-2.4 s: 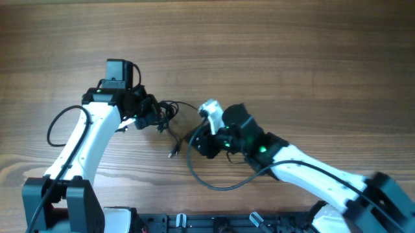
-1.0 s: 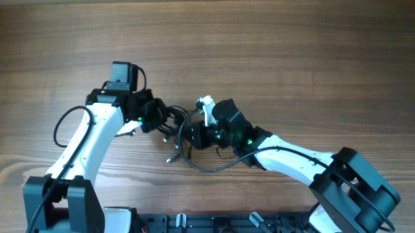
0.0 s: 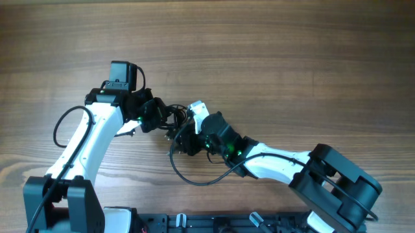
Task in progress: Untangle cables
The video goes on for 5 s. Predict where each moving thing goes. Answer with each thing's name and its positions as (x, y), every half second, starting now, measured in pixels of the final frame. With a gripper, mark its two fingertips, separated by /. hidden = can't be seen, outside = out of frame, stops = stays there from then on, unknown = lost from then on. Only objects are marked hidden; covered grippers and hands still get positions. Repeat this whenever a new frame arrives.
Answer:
thicker black cable: (176, 121) (167, 119) (161, 117) (174, 118) (171, 119) (156, 118) (164, 115) (185, 109) (206, 108) (212, 122) (216, 126)
thin black cable: (178, 120) (172, 116) (167, 112) (177, 116) (174, 117) (164, 118) (170, 120) (190, 111) (209, 101) (216, 117) (221, 124)
robot's left gripper: (170, 114)/(170, 114) (162, 112)/(162, 112) (152, 110)/(152, 109) (168, 112)/(168, 112) (172, 113)/(172, 112) (148, 111)/(148, 111) (160, 111)/(160, 110) (167, 51)/(167, 51) (212, 109)/(212, 109) (219, 122)/(219, 122) (224, 127)/(224, 127)
robot's right gripper: (171, 133)/(180, 129) (193, 125)/(193, 125) (187, 124)/(201, 114) (166, 135)/(178, 128) (171, 132)/(172, 132) (204, 136)/(205, 136) (184, 121)/(205, 107) (239, 113)/(241, 113) (247, 102)/(267, 98) (238, 124)/(237, 102) (225, 134)/(217, 115)

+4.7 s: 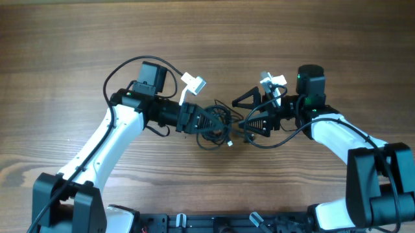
thicker black cable: (217, 126) (216, 126) (221, 102) (221, 90) (220, 92) (219, 97) (193, 97) (177, 89) (177, 97) (197, 114) (209, 116)
thin black cable: (221, 123) (221, 124) (222, 108) (221, 98) (220, 100) (219, 104) (194, 100) (180, 93) (186, 111) (203, 126) (212, 125)
robot's left gripper: (222, 125)/(222, 125) (222, 126)/(222, 126) (201, 111)/(216, 105) (197, 105)/(214, 87) (194, 96)/(207, 81) (206, 103)/(219, 90) (182, 98)/(182, 98) (161, 89)/(161, 89) (165, 94)/(165, 94) (144, 104)/(171, 86) (160, 125)/(186, 108)
robot's right gripper: (239, 124)/(233, 104) (220, 128)/(219, 125) (222, 101)/(222, 101) (221, 88)/(222, 88) (220, 87)/(220, 87) (219, 90)/(219, 90) (223, 93)/(235, 95) (188, 108)/(208, 90) (189, 120)/(190, 120) (205, 113)/(205, 113) (209, 103)/(209, 103)

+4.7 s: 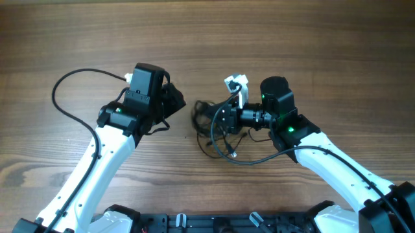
thicker black cable: (209, 122) (209, 111) (207, 112) (204, 113) (191, 114) (195, 125) (204, 134) (204, 111) (205, 96) (206, 97) (194, 107)
thin black cable: (211, 130) (212, 121) (211, 122) (210, 126) (209, 132) (205, 146) (211, 150) (207, 131) (202, 116) (203, 117) (192, 126)
robot's left gripper: (166, 105)/(182, 95) (169, 125)/(193, 106) (188, 121)/(209, 107) (199, 122)/(199, 122) (169, 110)/(169, 110) (178, 123)/(178, 123) (191, 126)/(192, 127) (165, 102)/(186, 107) (187, 112)/(192, 85) (205, 99)/(210, 85) (188, 102)/(189, 102)
robot's right gripper: (205, 111)/(205, 111) (210, 102)/(210, 101) (205, 102)/(206, 102) (208, 107)/(208, 107) (226, 114)/(234, 113) (218, 118)/(220, 92) (204, 133)/(199, 119) (203, 90)/(203, 90) (208, 75)/(208, 75) (208, 77)/(208, 77) (206, 85)/(216, 88)

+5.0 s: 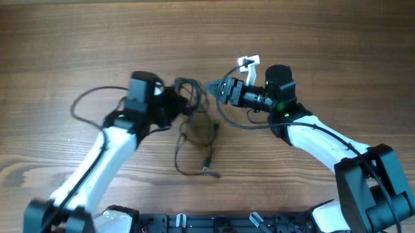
thicker black cable: (194, 107) (156, 91) (159, 93) (162, 94) (187, 112) (200, 106) (207, 98) (176, 86) (193, 100) (202, 100) (185, 104)
thin black cable: (192, 126) (156, 107) (179, 104) (202, 100) (203, 123) (204, 124) (205, 121) (184, 110) (193, 113) (205, 113) (182, 119)
robot's left gripper: (188, 102)/(189, 102) (146, 85)/(147, 85) (155, 85)/(155, 85) (146, 94)/(146, 94) (181, 109)/(181, 109) (179, 107)/(198, 119) (192, 107)/(219, 109) (200, 103)/(200, 103) (194, 105)/(194, 105) (206, 106)/(206, 107) (186, 103)/(186, 103)
robot's right gripper: (206, 85)/(216, 88) (175, 124)/(184, 110) (168, 109)/(168, 109) (235, 81)/(236, 80) (214, 110)/(216, 89) (200, 97)/(201, 97) (213, 81)/(213, 81) (225, 82)/(227, 82) (219, 84)/(225, 77) (223, 92)/(223, 92) (239, 74)/(244, 71)

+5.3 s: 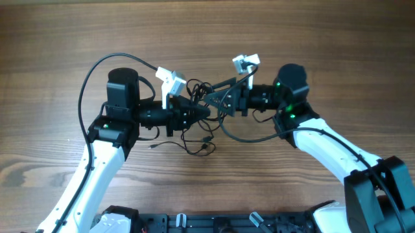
thicker black cable: (203, 108) (196, 99) (175, 100) (206, 108) (231, 114) (232, 115) (232, 115) (234, 116) (250, 106) stops
thin black cable: (196, 122) (214, 100) (199, 99) (225, 98) (246, 97) (248, 99) (250, 95) (262, 72) (285, 61) (286, 104) (287, 109)
robot's left gripper: (208, 111)/(208, 111) (173, 94)/(173, 94) (132, 76)/(132, 75) (185, 104)/(210, 99) (157, 106)/(185, 95) (156, 110)/(185, 99) stops
robot's right gripper: (205, 98)/(207, 91) (280, 87)/(280, 87) (333, 85)/(334, 89) (293, 78)/(304, 93) (288, 79)/(308, 88) (279, 100)/(288, 118) (266, 103)/(270, 119) (297, 56)/(298, 56) (363, 6)/(363, 6) (285, 54)/(289, 54) (276, 66)/(289, 78)

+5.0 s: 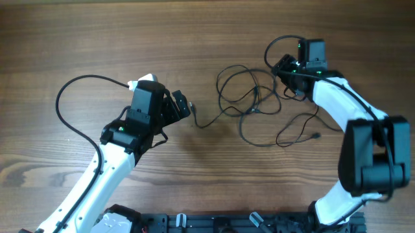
thin black cable: (287, 109) (287, 107) (289, 111) (291, 115) (293, 120) (309, 117) (324, 114) (332, 106) (330, 90) (352, 73) (366, 85)
robot's right gripper: (276, 66)/(289, 78) (250, 52)/(250, 52) (248, 63)/(248, 63) (278, 83)/(278, 84) (266, 81)/(266, 81) (388, 89)/(390, 92) (337, 108)/(357, 134) (350, 129)/(352, 136) (342, 80)/(342, 80) (355, 57)/(356, 57) (369, 87)/(372, 90)

